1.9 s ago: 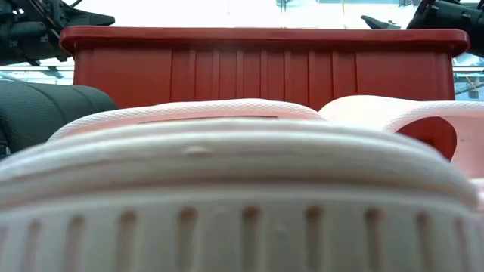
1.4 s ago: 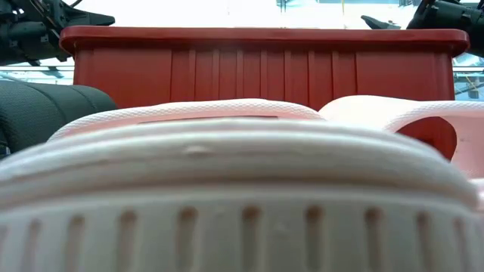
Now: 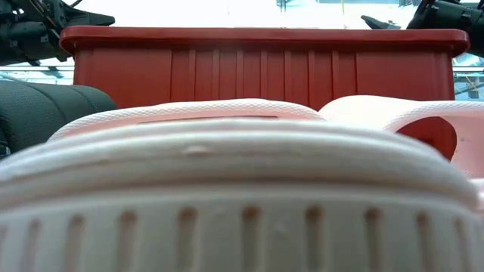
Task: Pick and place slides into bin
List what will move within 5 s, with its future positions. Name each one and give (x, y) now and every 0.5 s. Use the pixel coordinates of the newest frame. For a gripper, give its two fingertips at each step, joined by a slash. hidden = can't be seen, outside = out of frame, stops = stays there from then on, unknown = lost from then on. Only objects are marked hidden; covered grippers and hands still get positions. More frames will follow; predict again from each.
left gripper: (114, 17)/(114, 22) (114, 17)/(114, 22) (114, 17)/(114, 22) (114, 17)/(114, 22) (114, 17)/(114, 22) (114, 17)/(114, 22) (114, 17)/(114, 22) (114, 16)/(114, 20) (113, 9)/(116, 19) (113, 1)/(119, 17) outside

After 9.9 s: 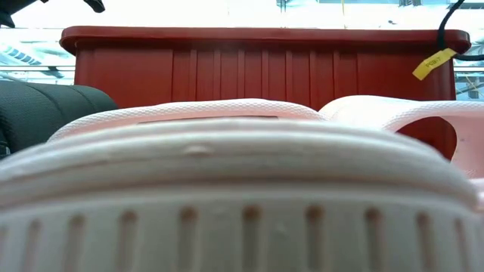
pale pink ribbed slide: (234, 208) (213, 200) (179, 189) stops
pink slide: (416, 174) (411, 174) (405, 175) stops
black slide: hidden hidden (463, 111) (451, 40) (437, 5) (425, 4) hidden hidden hidden hidden (304, 23)

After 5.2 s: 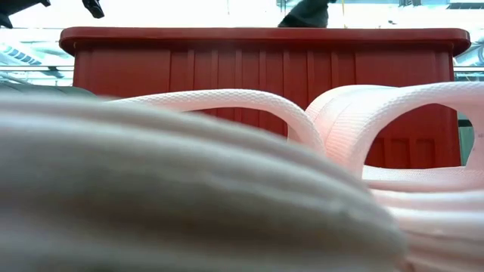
right gripper: outside outside (314, 94)/(333, 94) (316, 107)/(335, 107) (328, 122)/(347, 122) (334, 128)/(355, 128) (337, 128)/(359, 128) (331, 127)/(366, 127) (321, 117)/(359, 117) (310, 83)/(348, 83) (302, 38)/(340, 38)

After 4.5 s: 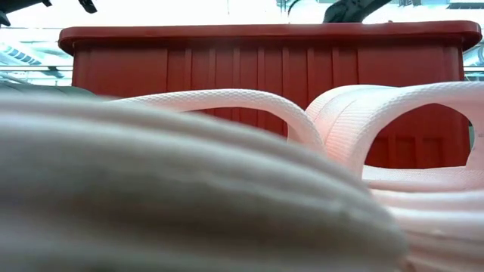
right gripper: (310, 83)/(348, 83) (302, 38)/(340, 38) outside outside outside outside outside outside outside outside outside

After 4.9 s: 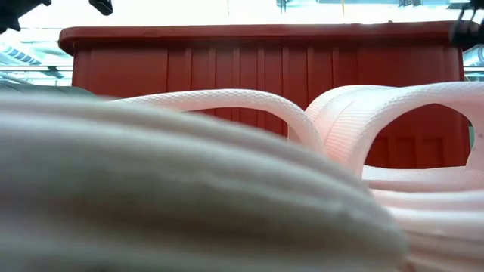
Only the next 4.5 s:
black slide: hidden hidden hidden hidden hidden (454, 66) (439, 29) hidden hidden hidden

